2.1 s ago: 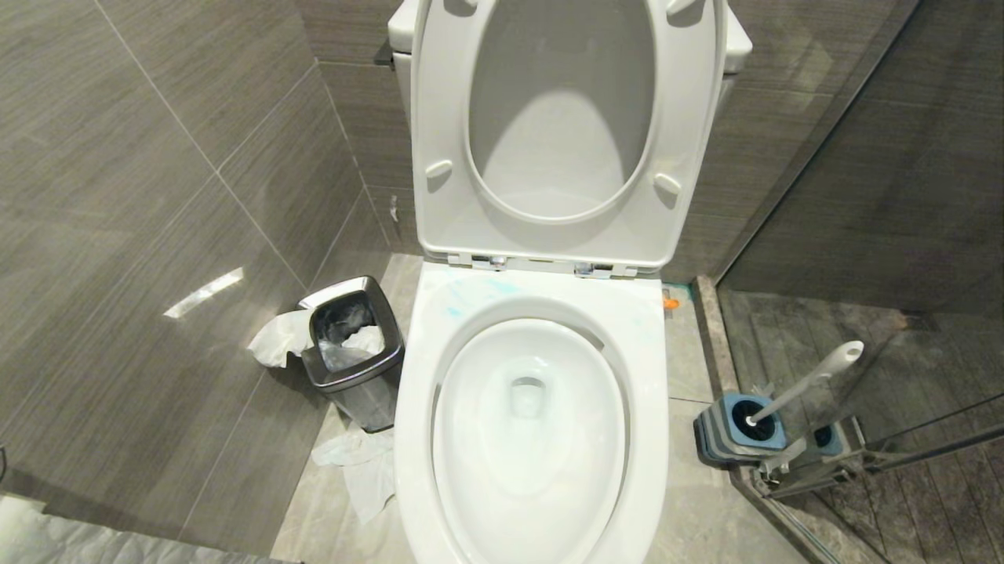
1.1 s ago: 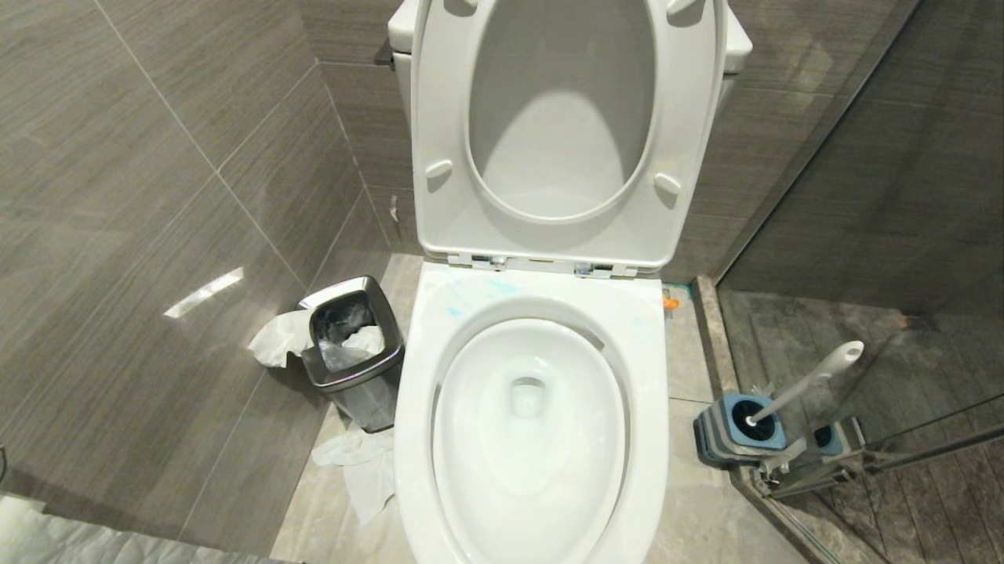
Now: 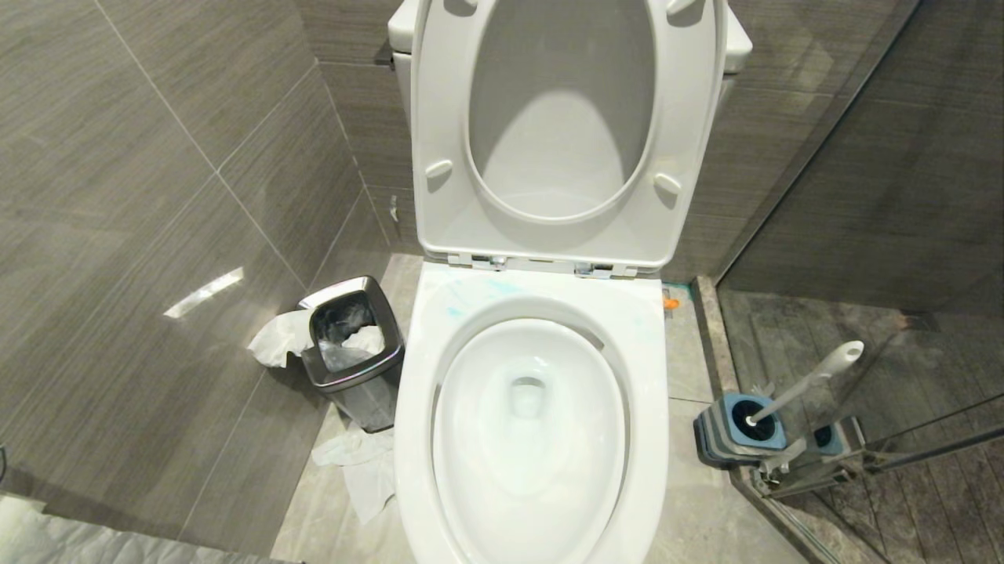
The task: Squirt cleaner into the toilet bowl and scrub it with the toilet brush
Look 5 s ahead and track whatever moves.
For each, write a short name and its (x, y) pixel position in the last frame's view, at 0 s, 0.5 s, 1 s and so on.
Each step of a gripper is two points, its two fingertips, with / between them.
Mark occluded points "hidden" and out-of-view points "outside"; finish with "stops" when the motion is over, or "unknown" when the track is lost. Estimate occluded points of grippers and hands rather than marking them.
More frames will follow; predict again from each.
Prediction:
white cleaner bottle with orange cap: (649, 326) (649, 326) (649, 326) (649, 326) (649, 326) (649, 326) (649, 326) (654, 318) (662, 305) (670, 293) hidden

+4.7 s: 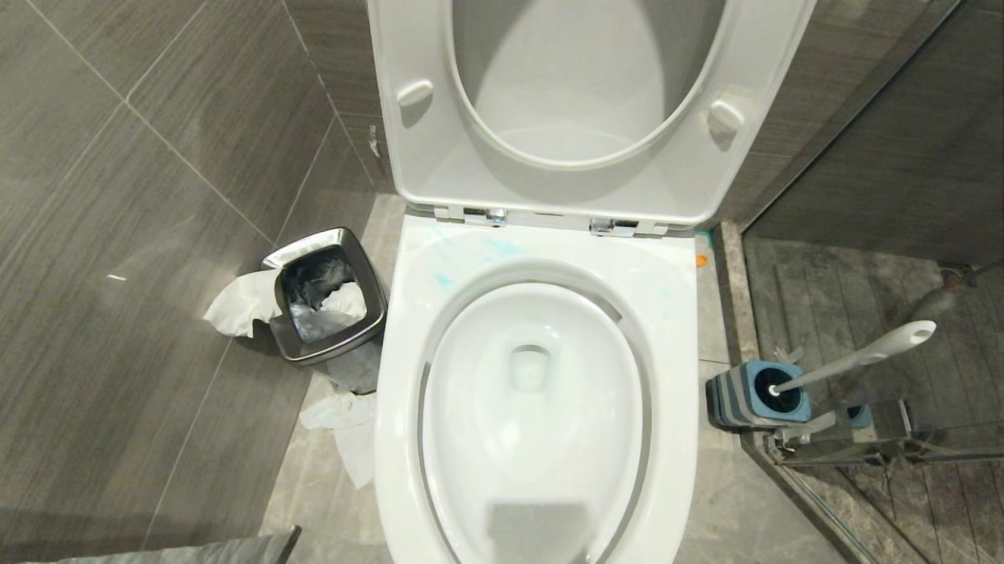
robot's right gripper: outside outside outside outside outside outside outside (915, 382)/(917, 382) (858, 325)/(859, 325) (832, 346)/(834, 346) (830, 352)/(831, 352)

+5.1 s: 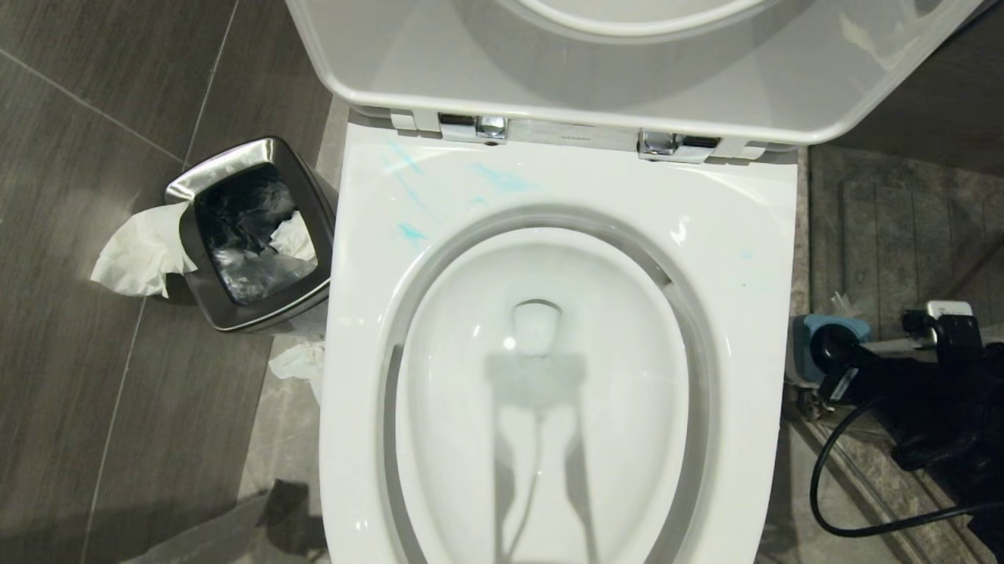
robot's right gripper: (826, 344)/(831, 344) (778, 337)/(825, 339) (740, 304)/(797, 306) (710, 286)/(767, 287) (681, 290)/(737, 286) (676, 273)/(734, 263) (675, 247)/(733, 237) (674, 232)/(733, 223) (670, 222)/(729, 211) (663, 219)/(722, 205) (668, 213)/(727, 200)

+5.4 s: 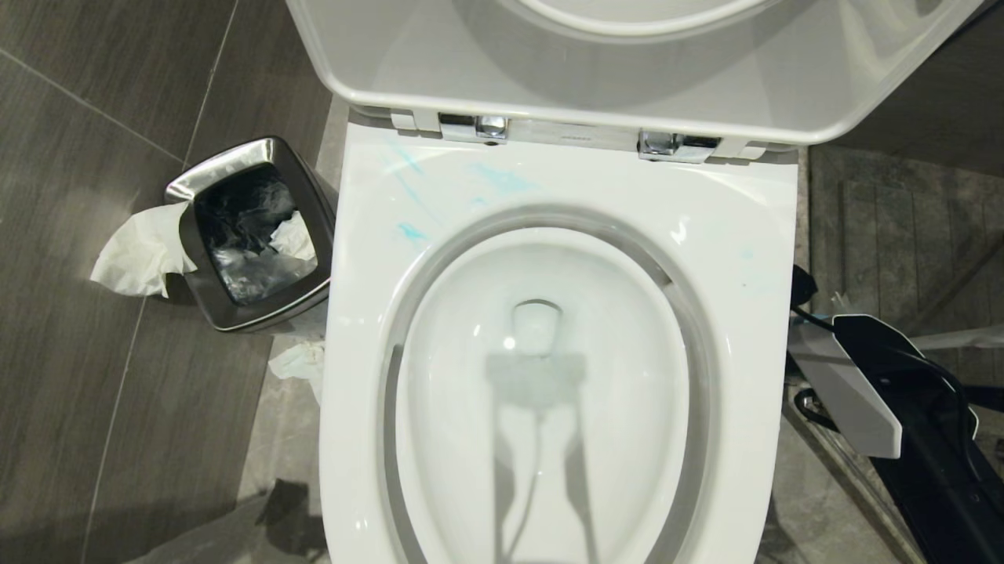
white cleaner bottle with orange cap: hidden hidden hidden hidden hidden (816, 125) (857, 108) (916, 87) (940, 131) (964, 174) (984, 207)
robot's right gripper: (668, 212)/(727, 199) (672, 214)/(719, 203) (683, 210)/(711, 203) (698, 196)/(728, 189) (730, 163)/(763, 157) (761, 138)/(797, 132) (834, 77)/(879, 70) (894, 74)/(945, 69) (960, 92)/outside outside outside

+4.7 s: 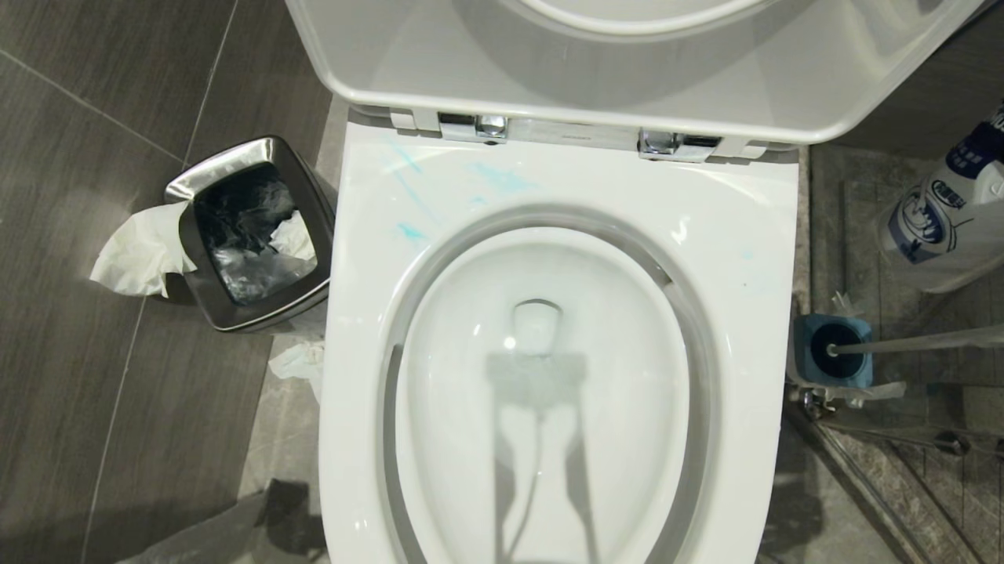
white cleaner bottle with orange cap: (976, 194) (990, 218) (996, 264) (994, 294) (989, 307) (974, 302) (952, 266) (908, 220) (837, 226) (790, 245) (764, 251)
robot's right gripper: outside outside outside outside outside outside (974, 223)/outside (876, 226)/(941, 211) (788, 248)/(846, 223) (748, 275)/(798, 240) (742, 278)/(786, 238)

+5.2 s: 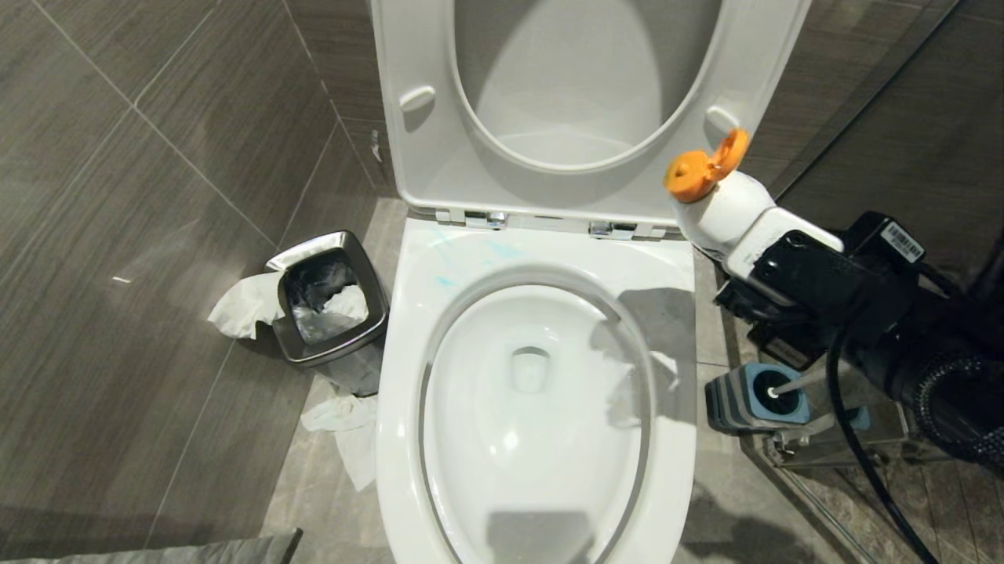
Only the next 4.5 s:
white cleaner bottle with orange cap: (756, 252) (735, 249) (737, 246) (739, 242) (737, 235) (754, 213) (750, 195) (730, 186) (686, 205) (678, 215)
robot's right gripper: (735, 268)/(774, 226) (727, 262)/(754, 214) (730, 265)/(746, 216) (728, 259)/(734, 211) (716, 257)/(714, 212) (731, 240)/(721, 198) (736, 222)/(723, 180) (706, 212)/(696, 168) (658, 229)/(656, 184) (669, 229)/(683, 181)

